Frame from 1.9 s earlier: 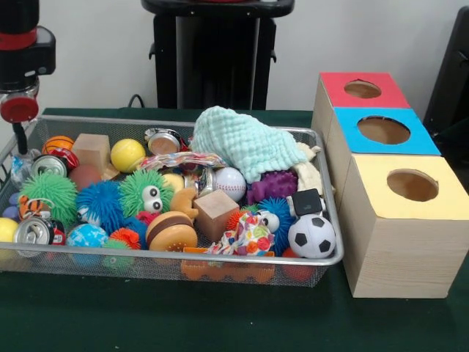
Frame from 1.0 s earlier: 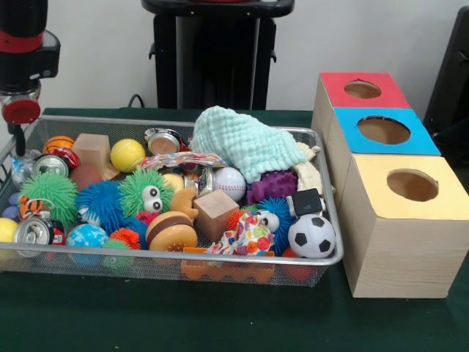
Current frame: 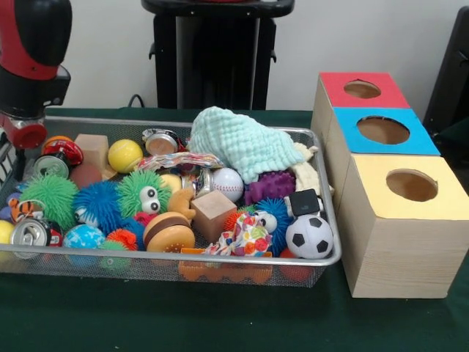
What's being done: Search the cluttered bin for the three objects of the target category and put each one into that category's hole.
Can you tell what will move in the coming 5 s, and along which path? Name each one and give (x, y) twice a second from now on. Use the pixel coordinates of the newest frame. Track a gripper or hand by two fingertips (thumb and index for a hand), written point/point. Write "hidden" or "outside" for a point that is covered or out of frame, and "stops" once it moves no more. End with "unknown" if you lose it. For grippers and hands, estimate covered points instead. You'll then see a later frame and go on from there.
gripper: (7, 175)/outside (8, 176)/outside (9, 174)/outside (14, 165)/(4, 151) (13, 145)/(4, 131) outside outside outside outside outside outside

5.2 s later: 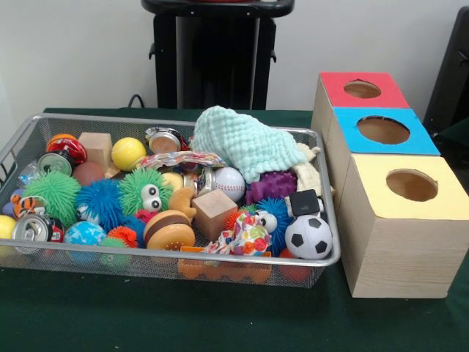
white paper sign with red writing: hidden hidden hidden hidden hidden hidden hidden (213, 38) (348, 202) (414, 301) (248, 282)
hand on the left: outside outside outside outside outside outside outside outside outside (344, 22)/(289, 44) (172, 33)/(163, 59)
hand on the right: outside outside outside outside outside outside outside (233, 81)/(256, 82) (309, 345)/(328, 312) outside (216, 350)/(243, 340)

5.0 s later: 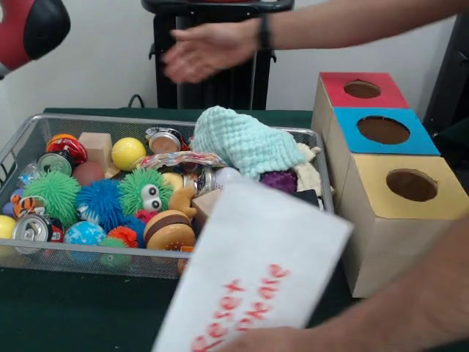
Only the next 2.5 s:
white paper sign with red writing: (248, 282) (208, 295) (205, 297) (203, 300) (201, 302) (201, 305)
hand on the left: (172, 33)/(163, 59) (43, 64)/(21, 15) (33, 54)/(18, 18) stops
hand on the right: (216, 350)/(243, 340) (186, 349)/(212, 340) (183, 351)/(209, 342) stops

